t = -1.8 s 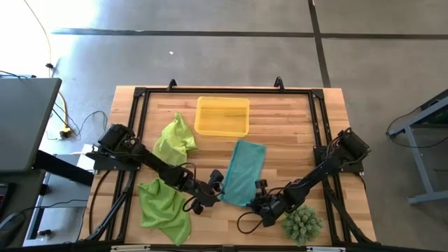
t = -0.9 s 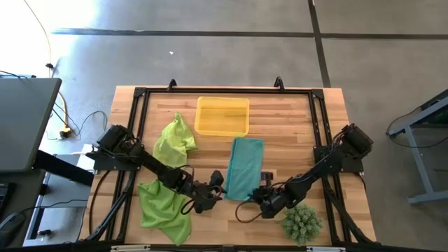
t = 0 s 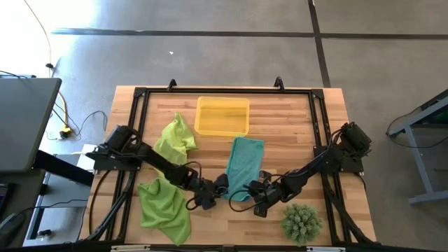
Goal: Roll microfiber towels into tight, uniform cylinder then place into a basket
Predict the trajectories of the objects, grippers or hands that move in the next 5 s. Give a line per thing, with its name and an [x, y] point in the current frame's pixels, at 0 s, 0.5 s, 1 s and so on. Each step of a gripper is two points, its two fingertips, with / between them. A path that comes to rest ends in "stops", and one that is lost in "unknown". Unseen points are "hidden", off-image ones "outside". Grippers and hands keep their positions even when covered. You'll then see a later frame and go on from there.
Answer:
teal microfiber towel: [244, 169] [244, 169] [241, 169] [242, 165] [242, 165] [233, 167] stops
robot's left gripper: [228, 193]/[223, 196] [226, 193]/[226, 194] [229, 194]/[229, 194] [226, 185]/[226, 185] [223, 186]/[223, 186] [225, 192]/[225, 192] stops
robot's right gripper: [250, 195]/[250, 195] [248, 197]/[248, 197] [251, 195]/[251, 195] [251, 191]/[251, 191] [252, 191]/[252, 191] [253, 193]/[253, 193] [255, 196]/[256, 193] [242, 195]/[243, 190] [244, 192]/[245, 187] stops

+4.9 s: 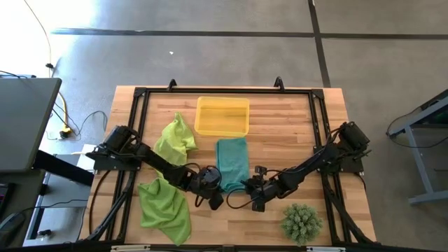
teal microfiber towel: [232, 166] [232, 166] [232, 166] [232, 165] [232, 165] [230, 165] [227, 165] [224, 165] stops
robot's left gripper: [223, 190]/[224, 191] [223, 189]/[224, 193] [225, 193]/[223, 200] [223, 184]/[222, 190] [221, 185]/[221, 191] [218, 198]/[218, 198] [220, 200]/[220, 201] [214, 187]/[214, 187] [212, 184]/[213, 185] stops
robot's right gripper: [246, 193]/[247, 186] [245, 193]/[246, 186] [245, 193]/[246, 186] [245, 193]/[246, 186] [245, 191]/[246, 186] [245, 195]/[246, 194] [243, 196]/[243, 195] [239, 189]/[239, 188] [240, 188]/[241, 183] [239, 197]/[238, 191] [237, 186]/[236, 181]

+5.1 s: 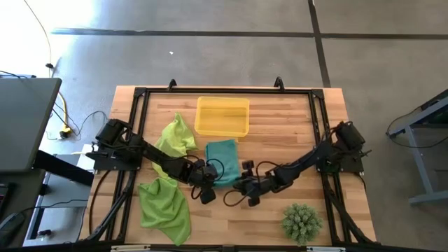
teal microfiber towel: [223, 164] [223, 164] [224, 163] [225, 164] [226, 168] [227, 169] [227, 171] [221, 176] [216, 180] [212, 183] [212, 182]
robot's left gripper: [213, 183]/[213, 184] [213, 183]/[213, 184] [212, 182]/[213, 186] [214, 188]/[213, 193] [213, 188]/[212, 195] [213, 185]/[212, 192] [212, 183]/[212, 186] [210, 213]/[210, 213] [207, 203]/[207, 203] stops
robot's right gripper: [236, 185]/[236, 180] [238, 187]/[237, 180] [239, 186]/[239, 182] [239, 186]/[239, 186] [236, 190]/[236, 190] [237, 191]/[237, 191] [236, 196]/[236, 196] [235, 199]/[235, 199] [233, 197]/[233, 196] [233, 201]/[231, 195] [230, 201]/[228, 195]

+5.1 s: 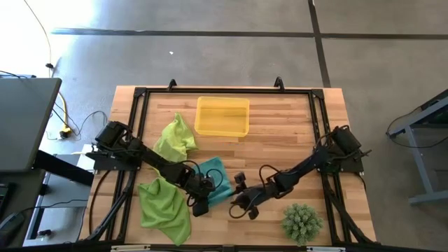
robot's right gripper: [230, 202]/[228, 196] [229, 197]/[228, 191] [231, 195]/[231, 195] [232, 201]/[232, 201] [230, 198]/[230, 198] [229, 197]/[229, 197] [230, 199]/[230, 197] [230, 199]/[229, 195] [230, 198]/[229, 192] [232, 197]/[230, 189] [234, 194]/[234, 189]

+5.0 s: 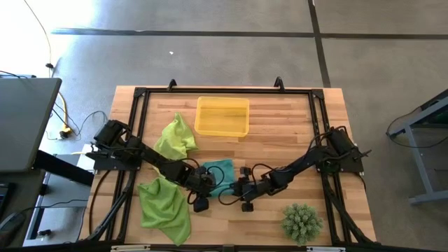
teal microfiber towel: [218, 178] [219, 177] [223, 183] [223, 183] [223, 183] [220, 194] [221, 189] [222, 184] stops
robot's left gripper: [211, 195]/[211, 196] [206, 188]/[206, 192] [207, 197]/[206, 201] [211, 190]/[209, 197] [209, 195]/[208, 200] [205, 209]/[205, 209] [211, 198]/[211, 198] [212, 196]/[212, 196] [212, 196]/[212, 196] [211, 192]/[211, 192] [206, 196]/[205, 200]
robot's right gripper: [234, 194]/[234, 189] [236, 192]/[236, 192] [236, 199]/[236, 199] [235, 198]/[235, 198] [233, 199]/[234, 198] [235, 204]/[233, 198] [235, 208]/[233, 203] [233, 199]/[232, 194] [234, 191]/[232, 186] [236, 187]/[236, 185] [236, 192]/[236, 192]

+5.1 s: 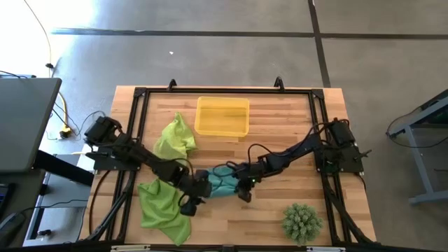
robot's left gripper: [207, 198]/[206, 202] [211, 191]/[209, 195] [211, 194]/[210, 199] [214, 187]/[212, 192] [210, 189]/[210, 193] [210, 191]/[210, 193] [212, 193]/[212, 194] [213, 192]/[213, 193] [213, 197]/[213, 198] [212, 200]/[212, 201] [208, 202]/[207, 203]
robot's right gripper: [236, 192]/[236, 192] [236, 190]/[236, 190] [236, 189]/[236, 189] [236, 189]/[236, 189] [235, 190]/[235, 188] [237, 198]/[235, 192] [237, 199]/[234, 191] [238, 204]/[235, 196] [237, 197]/[235, 190] [236, 189]/[236, 186] [236, 195]/[236, 194]

